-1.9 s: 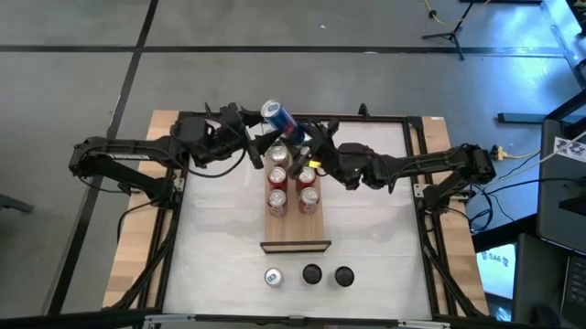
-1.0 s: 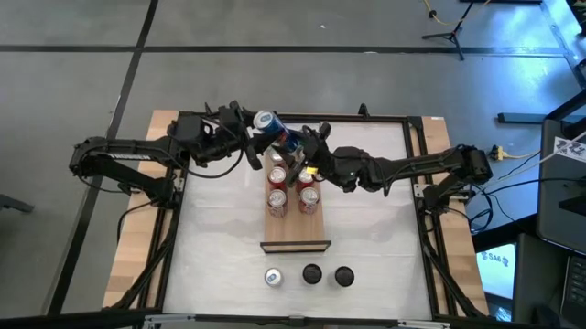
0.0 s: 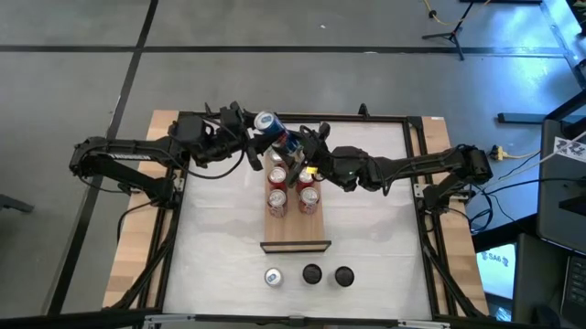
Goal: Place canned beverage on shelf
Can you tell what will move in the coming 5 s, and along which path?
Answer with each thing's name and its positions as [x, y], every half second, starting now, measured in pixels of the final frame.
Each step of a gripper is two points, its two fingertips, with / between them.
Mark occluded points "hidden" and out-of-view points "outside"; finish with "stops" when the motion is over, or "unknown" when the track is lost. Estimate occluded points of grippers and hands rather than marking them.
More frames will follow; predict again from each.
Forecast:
blue and silver can: [277, 133] [276, 148] [276, 184] [280, 210] [288, 217] [291, 221] stops
robot's left gripper: [277, 114]/[283, 127] [279, 124]/[283, 138] [281, 173]/[280, 190] [292, 205]/[291, 221] [300, 212]/[300, 228] stops
robot's right gripper: [274, 148]/[284, 134] [280, 155]/[295, 131] [323, 179]/[331, 148] [324, 189]/[330, 158] [318, 211]/[317, 180] [303, 226]/[300, 197] [294, 234]/[290, 205] [292, 236]/[287, 208] stops

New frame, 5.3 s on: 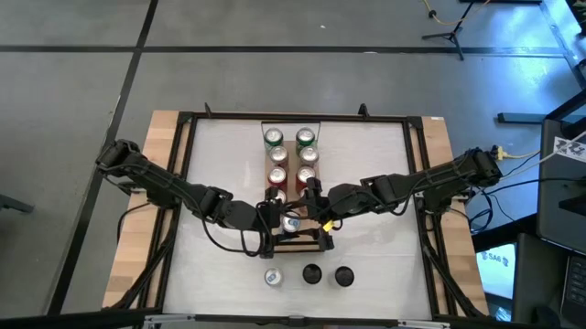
robot's left gripper: [301, 215]/[300, 232] [301, 212]/[300, 235] [298, 213]/[297, 236] [297, 215]/[296, 238] [297, 216]/[295, 240] [282, 221]/[278, 245] [273, 222]/[270, 247] stops
robot's right gripper: [291, 233]/[288, 211] [291, 232]/[288, 211] [292, 231]/[289, 210] [297, 230]/[294, 212] [297, 230]/[294, 212] [297, 232]/[294, 214] [299, 239]/[292, 221] [292, 229]/[287, 209] [295, 236]/[285, 207] [311, 240]/[294, 218] [316, 237]/[296, 224]

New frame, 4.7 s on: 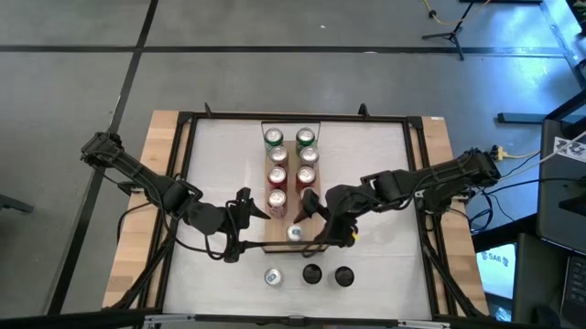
blue and silver can: [295, 234] [295, 234] [294, 233] [294, 232] [294, 233] [288, 232] [281, 230] stops
robot's left gripper: [271, 219]/[268, 244] [271, 215]/[269, 240] [271, 214]/[270, 238] [271, 214]/[270, 238] [271, 214]/[270, 239] [271, 214]/[270, 239] [271, 214]/[269, 239] [267, 214]/[267, 237] [257, 210]/[262, 231] [261, 216]/[267, 237] [264, 214]/[270, 234]
robot's right gripper: [313, 240]/[294, 222] [313, 238]/[293, 227] [307, 234]/[287, 223] [306, 234]/[286, 223] [305, 234]/[286, 221] [299, 236]/[281, 221] [288, 230]/[272, 214] [287, 226]/[272, 210] [290, 230]/[276, 211] stops

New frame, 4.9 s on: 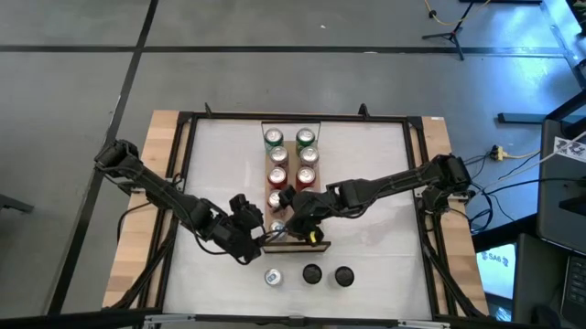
robot's left gripper: [264, 215]/[270, 235] [265, 209]/[272, 229] [266, 205]/[274, 224] [266, 205]/[274, 224] [269, 206]/[277, 225] [267, 208]/[274, 227] [265, 211]/[270, 232] [262, 244]/[261, 269] [273, 260]/[271, 288] [265, 270]/[264, 296] [266, 265]/[267, 289]
robot's right gripper: [287, 234]/[274, 213] [285, 226]/[274, 205] [285, 226]/[274, 205] [286, 226]/[275, 205] [286, 226]/[275, 205] [287, 225]/[276, 203] [293, 220]/[284, 195] [307, 209]/[303, 181] stops

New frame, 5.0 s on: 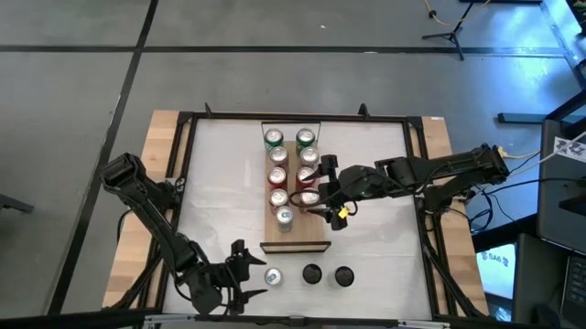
blue and silver can: [274, 277] [274, 277] [274, 277] [274, 277] [269, 282] [258, 274] [250, 244] [257, 223] [262, 227] stops
robot's left gripper: [266, 265]/[267, 289] [268, 268]/[269, 291] [274, 265]/[277, 287] [278, 264]/[281, 285] [277, 273]/[278, 287] [268, 278]/[264, 295] [253, 227]/[251, 245] [264, 214]/[263, 229] [269, 223]/[268, 237] [271, 220]/[270, 234] [274, 226]/[273, 239]

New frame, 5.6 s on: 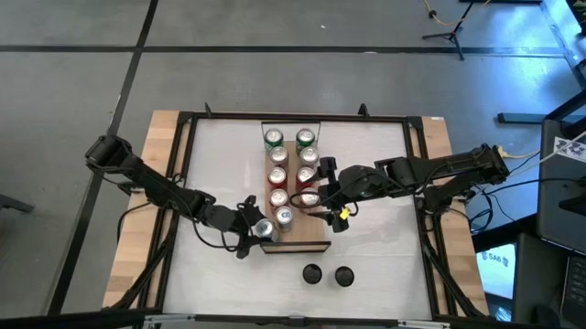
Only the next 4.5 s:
robot's left gripper: [274, 224]/[273, 239] [274, 224]/[273, 240] [274, 224]/[273, 240] [275, 221]/[273, 242] [273, 220]/[271, 242] [270, 221]/[267, 242] [266, 214]/[262, 236] [249, 213]/[245, 233] [243, 223]/[245, 236] [256, 228]/[257, 234]

